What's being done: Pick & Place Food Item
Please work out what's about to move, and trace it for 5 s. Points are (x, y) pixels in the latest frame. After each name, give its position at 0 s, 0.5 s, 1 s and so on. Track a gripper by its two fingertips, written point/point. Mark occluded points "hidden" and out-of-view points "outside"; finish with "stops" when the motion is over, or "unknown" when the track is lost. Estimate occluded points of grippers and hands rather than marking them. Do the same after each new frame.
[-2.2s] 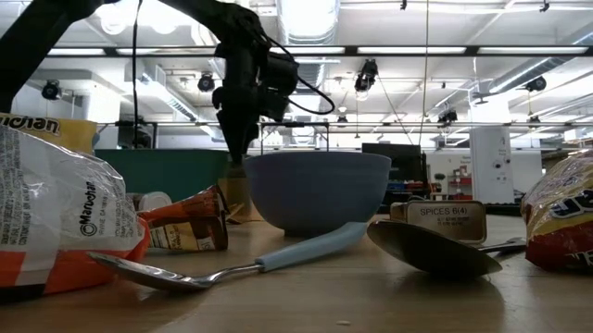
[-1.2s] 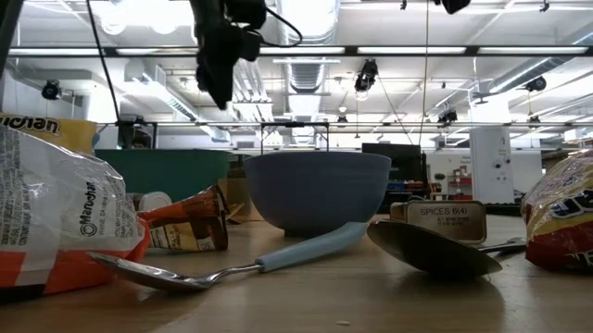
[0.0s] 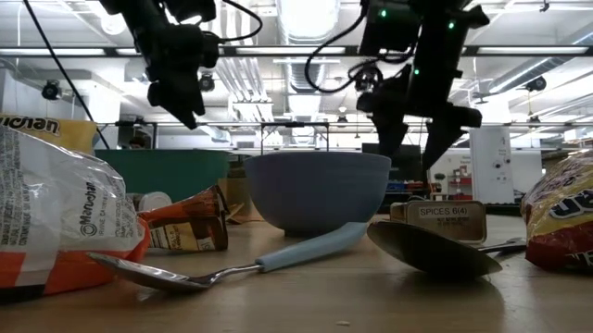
shiny metal spoon: hidden hidden hidden hidden hidden hidden (480, 147) (417, 105) (372, 82) (363, 93) (345, 78)
robot's left gripper: (194, 128)/(200, 115) (193, 128)/(199, 115) (193, 128)/(200, 114) (193, 128)/(200, 114) (193, 128)/(200, 115) (192, 129)/(198, 115) (208, 111)/(198, 103) (230, 43)/(217, 44) (241, 28)/(231, 34) (269, 59)/(246, 82) (279, 55)/(249, 89)
robot's right gripper: (385, 169)/(423, 169) (408, 218)/(446, 211) (402, 218)/(441, 214) (410, 229)/(431, 226) (413, 222)/(414, 222) (437, 210)/(438, 210) (445, 154)/(446, 155) (381, 106)/(382, 107) (334, 81)/(334, 82) (325, 91)/(325, 92) (307, 65)/(308, 66)

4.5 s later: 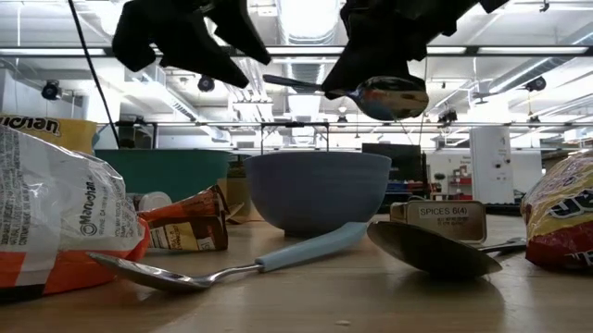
shiny metal spoon: (363, 93) (345, 78) (326, 63) (314, 54) (312, 55) (306, 59) (282, 66) (243, 71) hidden hidden hidden
robot's left gripper: (269, 59)/(246, 82) (279, 55)/(249, 89) (273, 62)/(244, 90) (262, 61)/(251, 69) (255, 62)/(254, 63) (253, 69)/(253, 69) (234, 64)/(234, 64) (200, 61)/(200, 61) (177, 102)/(177, 102) (171, 143)/(171, 143) (176, 174)/(176, 174)
robot's right gripper: (325, 91)/(325, 92) (307, 65)/(308, 66) (269, 53)/(269, 54) (271, 53)/(272, 54) (271, 52)/(272, 53) (267, 44)/(273, 60) (264, 26)/(281, 68) (273, 8)/(294, 41) (280, 1)/(301, 33) (284, 6)/(303, 34) outside/(301, 31)

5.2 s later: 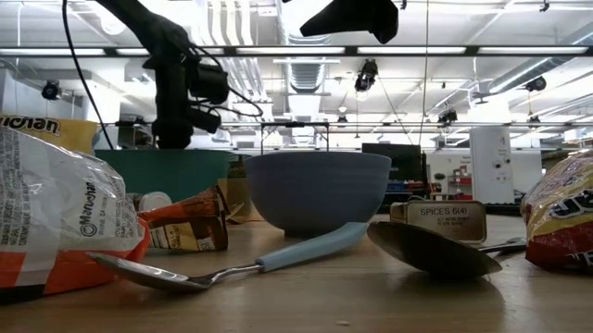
robot's left gripper: (176, 178)/(176, 178) (158, 189)/(158, 189) (162, 189)/(162, 189) (162, 189)/(162, 189) (161, 189)/(161, 189) (161, 189)/(162, 189) (166, 181)/(168, 181) (167, 144)/(164, 141) (173, 123)/(157, 119) (160, 167)/(140, 167) (164, 188)/(131, 194)

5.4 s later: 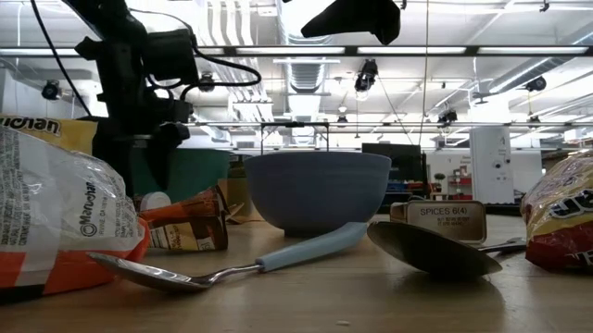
white-capped spice bottle: (141, 208) (141, 208) (141, 208) (142, 203) (144, 198) (145, 193) (152, 172) (192, 99) hidden hidden hidden
robot's left gripper: (164, 189)/(130, 197) (166, 204)/(132, 216) (164, 205)/(130, 216) (156, 206)/(136, 213) (152, 207)/(133, 213) (165, 190)/(147, 193) (183, 169)/(166, 169) (224, 88)/(213, 75) outside outside outside
robot's right gripper: outside/(302, 32) outside/(302, 31) outside/(302, 31) outside/(302, 31) outside/(302, 31) outside/(302, 31) outside/(301, 29) outside/(302, 27) outside outside outside

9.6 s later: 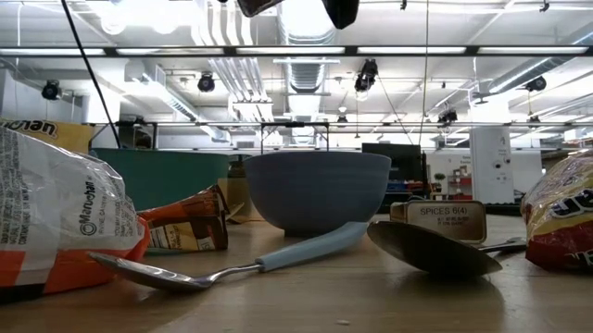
white-capped spice bottle: (258, 1) (253, 3) (251, 8) (250, 11) (230, 24) (227, 46) (246, 90) (265, 118) (274, 140) (270, 162) (268, 173)
robot's left gripper: outside outside outside outside (229, 4)/outside (227, 40)/(214, 28) (251, 88)/(246, 82) (277, 126)/(275, 126) (275, 146)/(272, 146) (271, 157)/(267, 154) (265, 169)/(260, 166)
robot's right gripper: outside outside outside/(240, 9) outside/(242, 13) outside/(246, 25) outside/(252, 27) (296, 20)/(322, 61) outside/(354, 44) (388, 13)/(413, 43) stops

